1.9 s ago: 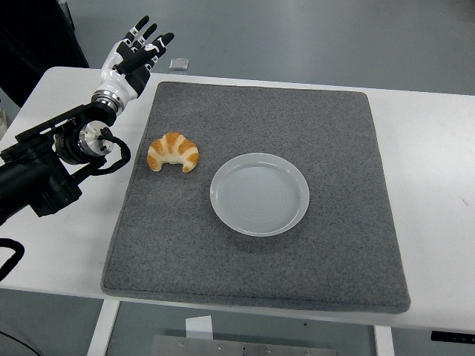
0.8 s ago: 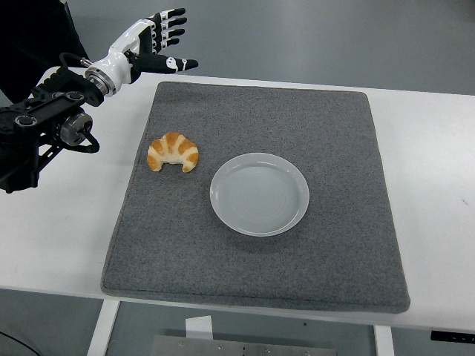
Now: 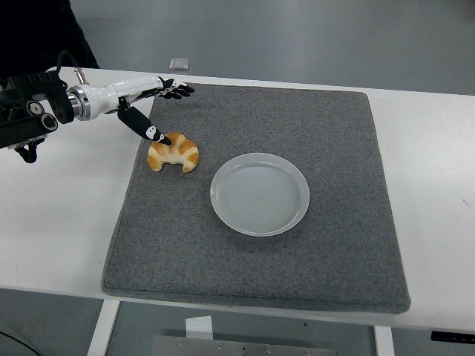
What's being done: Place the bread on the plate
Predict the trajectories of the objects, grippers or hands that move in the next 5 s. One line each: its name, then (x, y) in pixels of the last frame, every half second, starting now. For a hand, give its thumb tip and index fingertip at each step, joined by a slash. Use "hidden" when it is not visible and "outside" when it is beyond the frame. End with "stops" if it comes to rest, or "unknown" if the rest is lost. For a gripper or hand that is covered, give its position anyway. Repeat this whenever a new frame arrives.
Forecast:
croissant bread: (173, 151) (173, 151) (173, 151) (173, 151) (173, 151) (174, 151) (185, 130) (184, 67) (216, 19) (280, 57) (297, 108)
black and white robot hand: (169, 142)/(193, 90) (163, 159)/(191, 111) (171, 162)/(197, 118) (177, 165)/(200, 128) (180, 166)/(199, 140) (181, 162)/(198, 144) (191, 142)/(208, 123) (191, 81)/(211, 60) (224, 34)/(249, 10) (285, 74)/(318, 53) (300, 123)/(332, 107)

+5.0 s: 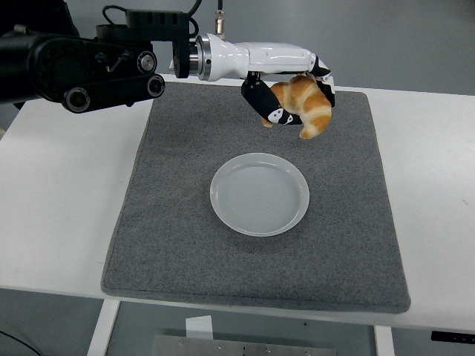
croissant bread: (298, 105) (280, 166) (261, 182) (257, 190) (253, 193) (254, 189) (257, 186) stops
black and white robot hand: (301, 120)/(333, 105) (282, 177)/(310, 166) (262, 193)/(289, 184) (259, 201)/(285, 193) (255, 205)/(281, 196) (256, 200)/(281, 191) (270, 179)/(307, 143) (281, 122)/(307, 58) (244, 36)/(232, 6) (200, 7)/(174, 0) (160, 7)/(136, 6)

